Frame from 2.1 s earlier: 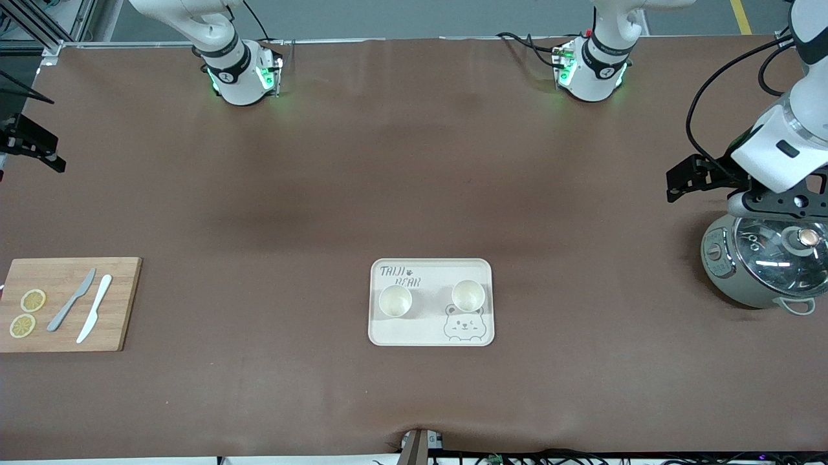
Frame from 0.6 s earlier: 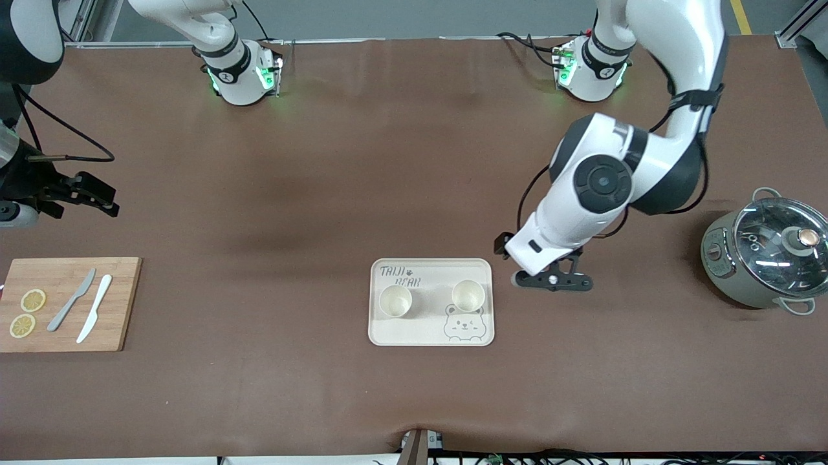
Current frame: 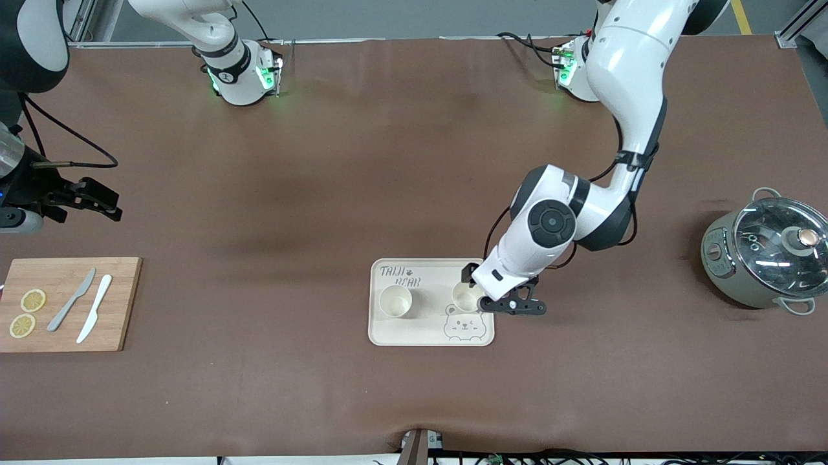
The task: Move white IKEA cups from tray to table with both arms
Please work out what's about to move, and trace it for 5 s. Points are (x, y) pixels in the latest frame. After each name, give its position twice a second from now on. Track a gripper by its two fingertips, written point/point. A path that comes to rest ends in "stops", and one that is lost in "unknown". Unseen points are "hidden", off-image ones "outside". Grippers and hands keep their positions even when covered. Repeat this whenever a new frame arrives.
white cup: (468, 296) (468, 296) (468, 296) (468, 296) (468, 296) (468, 297) (480, 289) (509, 261) (533, 243) (550, 235) (553, 237)
robot's left gripper: (472, 283)/(510, 286) (469, 290)/(506, 294) (467, 294)/(503, 298) (466, 294)/(502, 297) (467, 297)/(496, 298) (479, 300)/(482, 300) (494, 297)/(496, 297) (522, 264)/(524, 264) (556, 238)/(557, 238) (561, 239)/(562, 240) (566, 241)/(567, 241)
robot's right gripper: (68, 218)/(118, 217) (68, 219)/(118, 218) (69, 222)/(119, 221) (118, 247)/(166, 246) (223, 242)/(268, 242) (256, 245)/(297, 246) (280, 255)/(319, 260) (321, 272)/(359, 280) (343, 274)/(379, 281) (352, 279)/(388, 285) (355, 285)/(390, 291)

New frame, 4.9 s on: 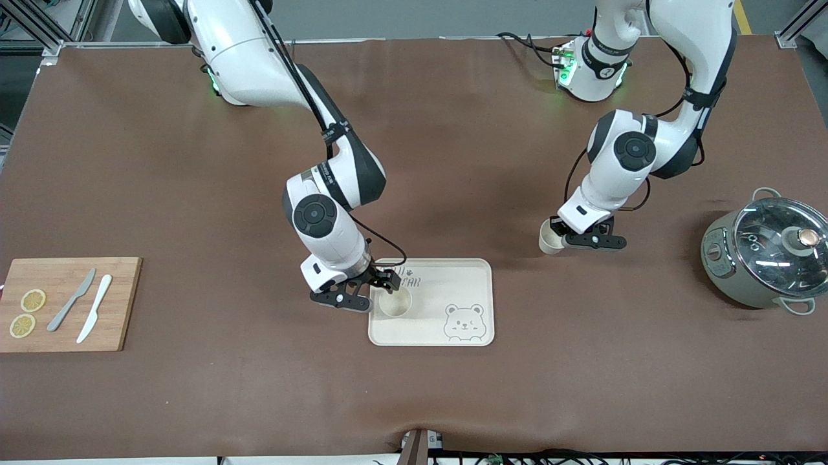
white cup: (395, 301) (395, 301) (395, 301) (395, 301) (395, 301) (395, 300) (395, 297) (390, 295) (322, 300) (245, 294) (200, 292)
robot's left gripper: (565, 241)/(566, 241) (567, 242)/(568, 242) (567, 244)/(568, 244) (565, 247)/(570, 247) (554, 246)/(582, 248) (570, 235)/(607, 237) (605, 236)/(649, 240) (649, 243)/(697, 245) (664, 225)/(716, 227) (669, 196)/(722, 202) (667, 195)/(720, 201)
robot's right gripper: (354, 283)/(390, 289) (357, 290)/(392, 295) (359, 293)/(393, 299) (360, 295)/(394, 300) (364, 294)/(397, 299) (376, 298)/(389, 300) (385, 298)/(386, 298) (382, 296)/(384, 296) (307, 304)/(309, 304) (229, 300)/(231, 300) (175, 297)/(177, 297)

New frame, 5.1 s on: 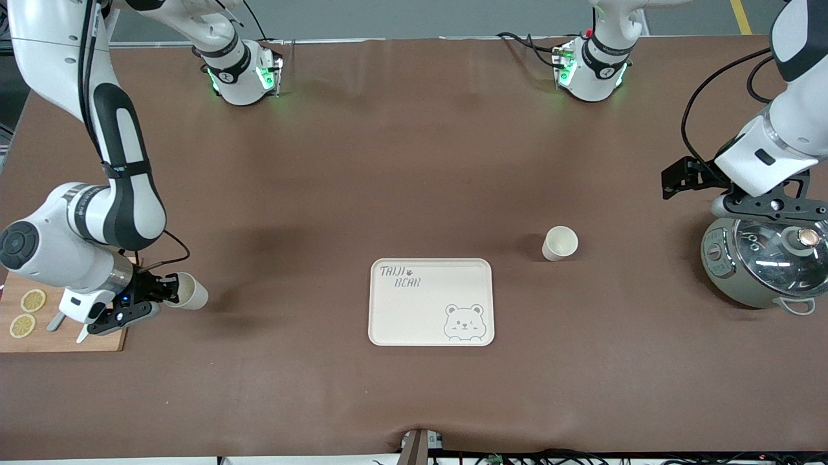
white cup: (188, 292) (193, 291) (197, 292) (200, 294) stops
robot's left gripper: (666, 195)/(719, 201) (672, 188)/(728, 194) (673, 174)/(730, 179) (667, 173)/(723, 179) (667, 174)/(723, 180) (666, 174)/(722, 180) (666, 178)/(721, 184) (668, 182)/(723, 188) (670, 188)/(727, 193) stops
robot's right gripper: (174, 299)/(175, 299) (179, 299)/(181, 299) (184, 300)/(185, 300) (187, 302)/(188, 301) (187, 302)/(188, 302) (187, 304)/(196, 300) (169, 304)/(204, 290) (78, 252)/(124, 236) (14, 173)/(69, 165) (66, 181)/(115, 176) (68, 171)/(121, 166)

